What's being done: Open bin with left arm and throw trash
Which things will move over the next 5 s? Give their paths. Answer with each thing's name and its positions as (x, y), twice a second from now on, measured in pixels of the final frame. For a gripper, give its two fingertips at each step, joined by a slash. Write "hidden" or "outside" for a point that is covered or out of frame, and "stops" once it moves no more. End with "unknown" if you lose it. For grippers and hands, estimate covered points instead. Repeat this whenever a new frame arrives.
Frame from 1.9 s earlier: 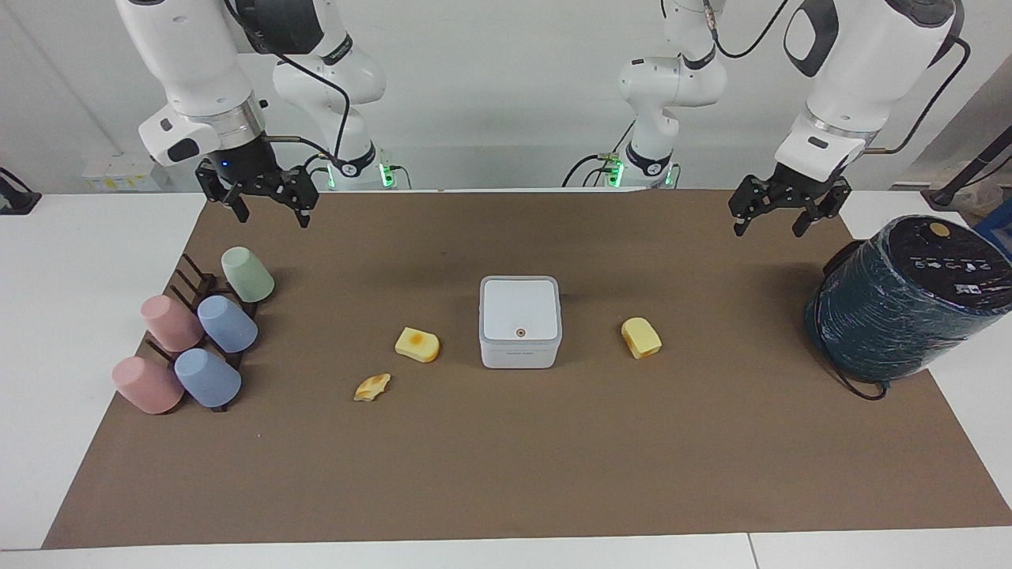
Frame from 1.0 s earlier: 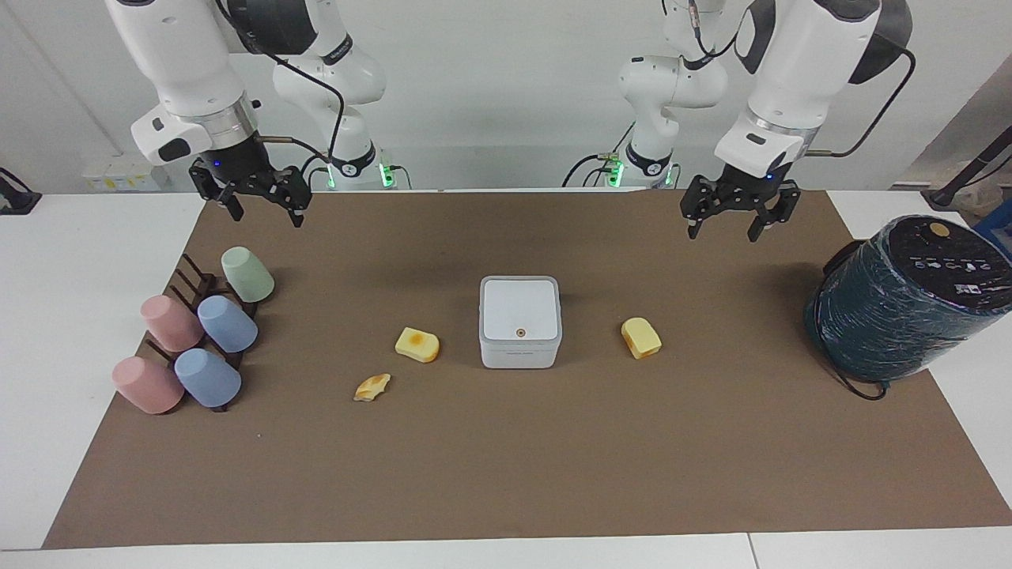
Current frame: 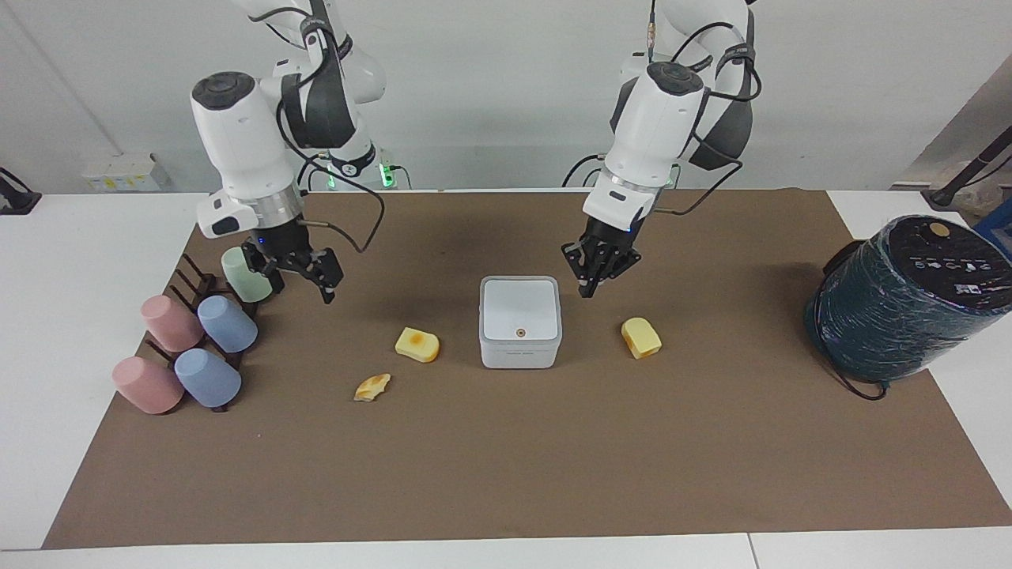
small orange-yellow scrap: (372, 387) (372, 387) (372, 387) (372, 389) (367, 378) (361, 341) (411, 315) (472, 313) (514, 318) (537, 315) (541, 316)
robot's left gripper: (583, 293)/(589, 293) (567, 318)/(568, 318) (554, 325)/(555, 325) (530, 335)/(531, 335) (525, 343)/(526, 343) (544, 343)/(546, 343) (624, 321)/(625, 321) (679, 297)/(698, 294) (661, 311)/(702, 305) (646, 327)/(680, 321) (622, 348)/(651, 343)
robot's right gripper: (280, 288)/(327, 298) (309, 354)/(350, 365) (336, 372)/(375, 384) (364, 382)/(390, 391) (367, 379)/(371, 381) (360, 337)/(363, 338) (407, 310)/(411, 311) (482, 311)/(485, 312) (491, 305)/(516, 313) (468, 309)/(506, 322) (409, 332)/(450, 342)

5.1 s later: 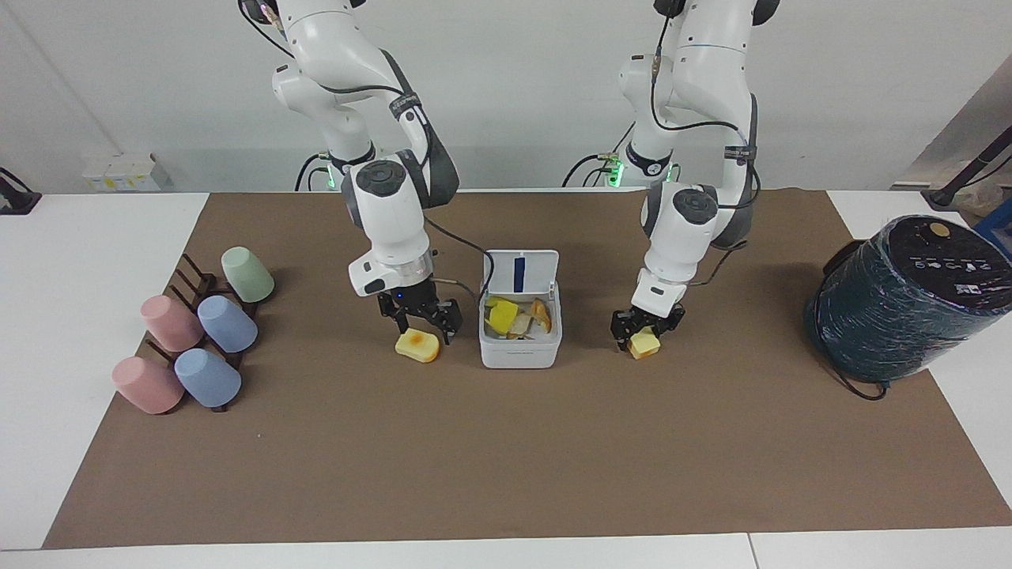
yellow spongy chunk with orange spot: (417, 345) (417, 345) (416, 346) (408, 343) (400, 325) (412, 314) (485, 309) (498, 318) stops
yellow spongy chunk: (642, 340) (633, 343) (593, 330) (540, 311) (530, 320) stops
robot's left gripper: (623, 349)/(651, 343) (636, 348)/(642, 347) (608, 337)/(612, 336) (537, 313)/(541, 312) (508, 308)/(539, 302) (534, 309)/(576, 297) (657, 306)/(702, 295) (748, 256)/(799, 253) (746, 243)/(799, 240) stops
robot's right gripper: (406, 332)/(447, 342) (390, 340)/(427, 345) (408, 345)/(414, 346) (402, 343)/(404, 344) (393, 321)/(396, 322) (403, 308)/(406, 309) (481, 303)/(483, 304) (488, 311)/(505, 313) (478, 301)/(521, 305) (399, 287)/(445, 292) (302, 259)/(352, 266)

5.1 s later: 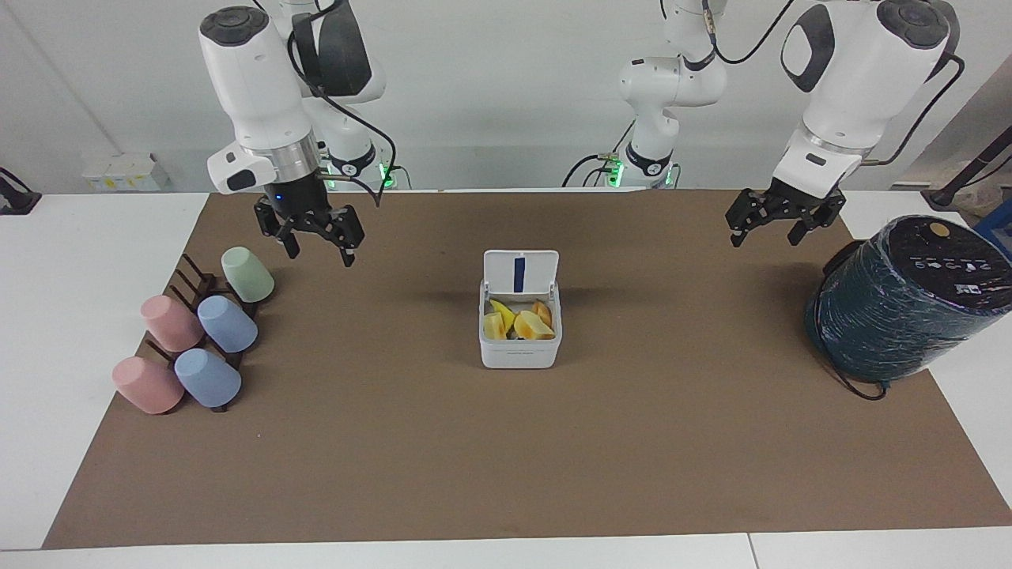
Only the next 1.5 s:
robot's right gripper: (294, 253)/(345, 261) (262, 224)/(318, 231) stops

